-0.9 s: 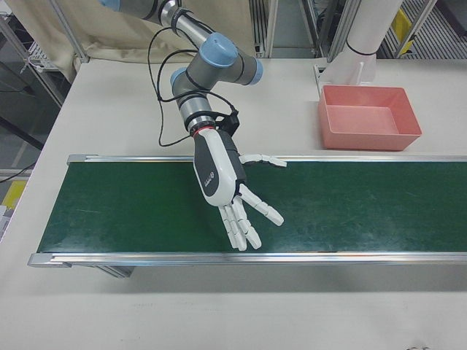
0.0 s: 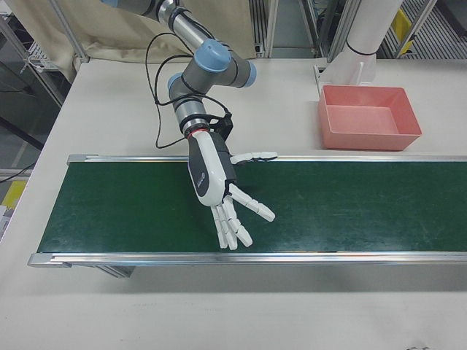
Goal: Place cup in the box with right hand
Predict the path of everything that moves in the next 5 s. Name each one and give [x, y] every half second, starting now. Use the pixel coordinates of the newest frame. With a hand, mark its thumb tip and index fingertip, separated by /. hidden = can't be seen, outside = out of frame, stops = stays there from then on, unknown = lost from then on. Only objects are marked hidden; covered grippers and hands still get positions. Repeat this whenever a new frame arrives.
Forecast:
blue plastic cup: hidden hidden hidden hidden hidden hidden hidden [416, 194] [348, 192] [308, 190] [281, 180]
robot hand: [277, 155]/[273, 218] [276, 156]/[271, 221] [276, 158]/[270, 223] [276, 160]/[269, 226] [277, 159]/[271, 226] [279, 159]/[274, 225] [282, 159]/[278, 225] [286, 161]/[284, 225] [291, 165]/[290, 224] [294, 170]/[292, 223] [293, 164]/[297, 212]

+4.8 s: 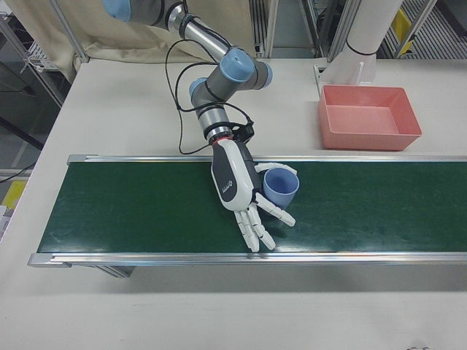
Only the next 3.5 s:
blue plastic cup: [280, 189] [284, 160] [316, 129] [352, 96] [389, 64] [390, 69] [387, 92] [382, 118]
robot hand: [296, 173]/[293, 223] [287, 144]/[304, 188] [316, 115]/[337, 152] [351, 86]/[372, 116] [385, 57]/[408, 81] [388, 53]/[417, 83] [390, 57]/[418, 89] [393, 63]/[418, 95]

